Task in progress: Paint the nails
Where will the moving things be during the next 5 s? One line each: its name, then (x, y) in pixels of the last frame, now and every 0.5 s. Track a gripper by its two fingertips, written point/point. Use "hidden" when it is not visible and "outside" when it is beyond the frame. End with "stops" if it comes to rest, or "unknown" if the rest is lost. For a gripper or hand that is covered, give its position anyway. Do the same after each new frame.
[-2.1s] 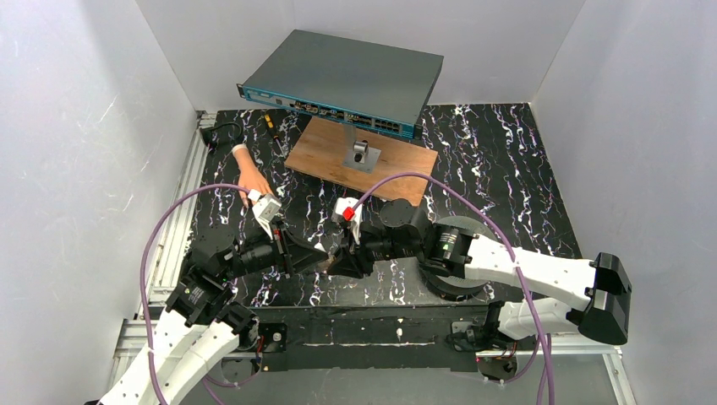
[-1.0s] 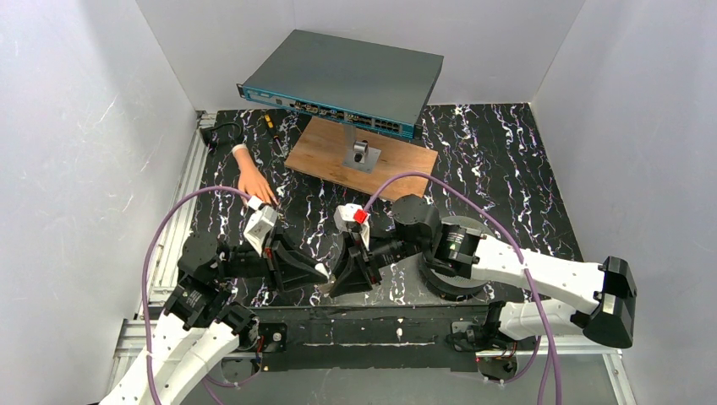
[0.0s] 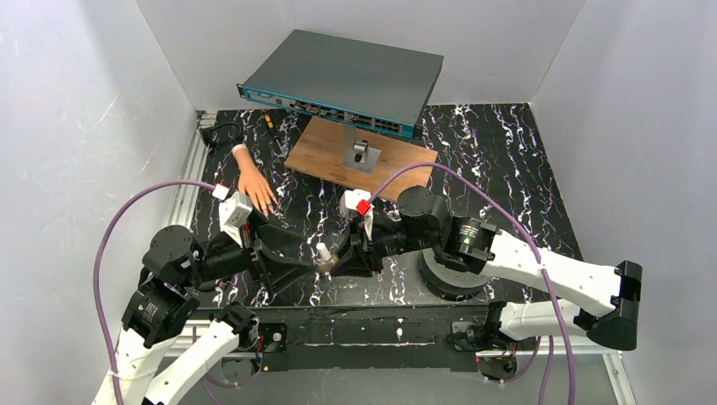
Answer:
nail polish bottle with white cap: (326, 260) (321, 251) (319, 255) (317, 260) (317, 278) (319, 277) (319, 263) (318, 253) (318, 256) (318, 259) (319, 265)
left gripper: (305, 238)/(314, 269) (323, 240)/(321, 248) (322, 245)/(320, 252) (319, 250)/(318, 257) (319, 268)/(319, 276) (316, 254)/(316, 290) (303, 247)/(311, 274) (311, 244)/(314, 256) (314, 247)/(316, 257) (318, 250)/(319, 259) (321, 257)/(321, 263)
right gripper: (330, 273)/(335, 258) (324, 265)/(330, 252) (322, 270)/(328, 256) (321, 275)/(326, 261) (324, 293)/(328, 278) (324, 293)/(329, 277) (322, 278)/(328, 263) (320, 268)/(326, 253) (321, 271)/(327, 256) (323, 274)/(328, 259) (325, 280)/(328, 266)

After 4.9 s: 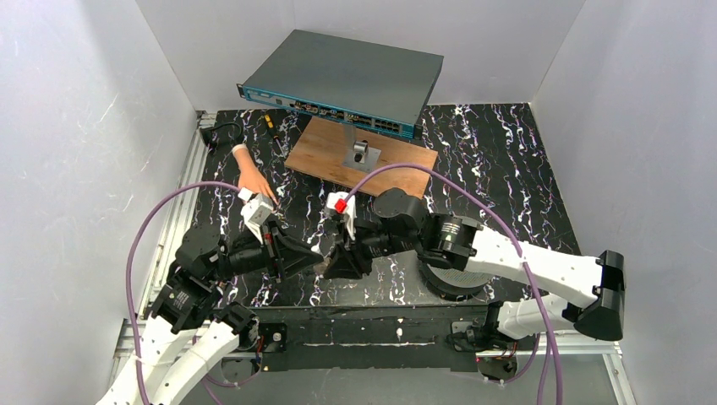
nail polish bottle with white cap: (318, 262) (320, 278) (326, 286) (326, 259) (323, 243) (320, 241) (318, 242) (317, 255) (318, 274) (317, 270) (316, 253)
left gripper: (320, 253)/(320, 260) (322, 268)/(322, 276) (312, 254)/(313, 288) (305, 240)/(312, 265) (311, 236)/(317, 248) (321, 233)/(320, 242) (321, 234)/(320, 240) (321, 245)/(322, 253) (322, 263)/(322, 272) (318, 260)/(321, 270) (312, 243)/(319, 256)
right gripper: (324, 276)/(328, 262) (326, 292)/(329, 278) (333, 299)/(335, 284) (330, 275)/(335, 259) (325, 259)/(332, 244) (322, 257)/(329, 242) (320, 259)/(327, 244) (319, 272)/(326, 257) (322, 289)/(328, 274) (322, 285)/(327, 270) (320, 269)/(326, 254)

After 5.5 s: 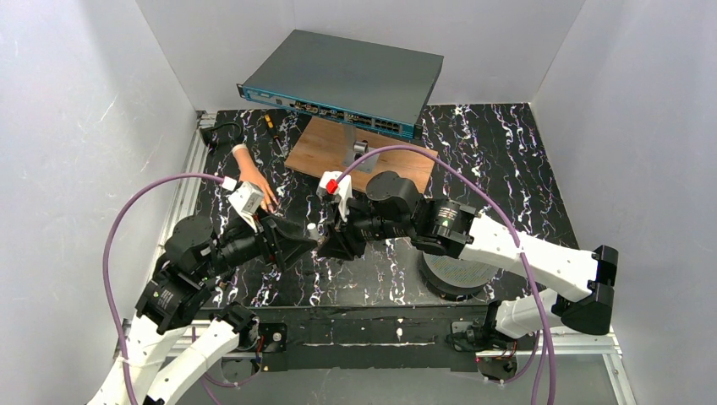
nail polish bottle with white cap: (315, 237) (314, 239) (315, 244) (321, 261) (326, 279) (331, 265) (328, 249) (323, 241) (319, 242) (317, 247) (323, 263)
left gripper: (307, 228)/(317, 243) (312, 230)/(318, 241) (317, 235)/(319, 244) (321, 253)/(321, 261) (323, 272)/(322, 281) (307, 249)/(315, 278) (306, 233)/(316, 259) (314, 229)/(321, 242) (319, 232)/(321, 241) (318, 238)/(320, 246) (322, 255)/(323, 264)
right gripper: (317, 254)/(325, 238) (316, 256)/(324, 240) (318, 260)/(325, 245) (326, 276)/(330, 261) (333, 292)/(335, 277) (337, 279)/(341, 264) (332, 265)/(338, 250) (325, 257)/(332, 242) (322, 258)/(329, 244) (322, 263)/(327, 248) (327, 278)/(333, 264)

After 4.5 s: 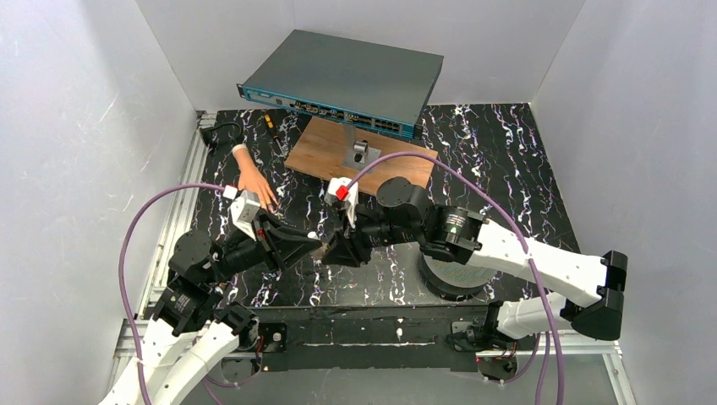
nail polish bottle with white cap: (317, 246) (322, 262) (326, 278) (334, 284) (338, 284) (332, 281) (323, 279) (319, 276) (316, 272) (317, 267) (318, 262)
left gripper: (318, 237)/(319, 245) (322, 254)/(323, 263) (326, 257)/(322, 284) (310, 246)/(313, 286) (304, 244)/(312, 277) (313, 255)/(317, 279) (318, 263)/(318, 283) (319, 267)/(317, 282) (319, 270)/(317, 281) (320, 266)/(318, 275) (320, 261)/(318, 269)
right gripper: (322, 262)/(327, 247) (327, 277)/(333, 263) (334, 291)/(337, 276) (342, 297)/(345, 282) (346, 296)/(348, 281) (341, 292)/(342, 278) (332, 289)/(334, 275) (328, 288)/(330, 273) (325, 287)/(327, 270) (332, 288)/(333, 259) (339, 290)/(339, 249)

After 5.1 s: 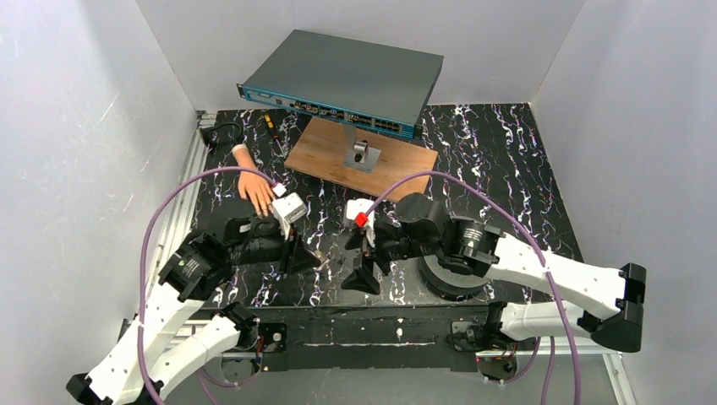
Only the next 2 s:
nail polish bottle with white cap: (318, 260) hidden hidden (315, 238) (315, 238)
left gripper: (320, 258)/(318, 266) (317, 236)/(310, 243) (320, 237)/(310, 240) (327, 241)/(308, 241) (312, 228)/(291, 228)
right gripper: (342, 286)/(344, 247) (350, 270)/(364, 236) (361, 269)/(379, 237) (365, 269)/(383, 238) (377, 254)/(401, 228)

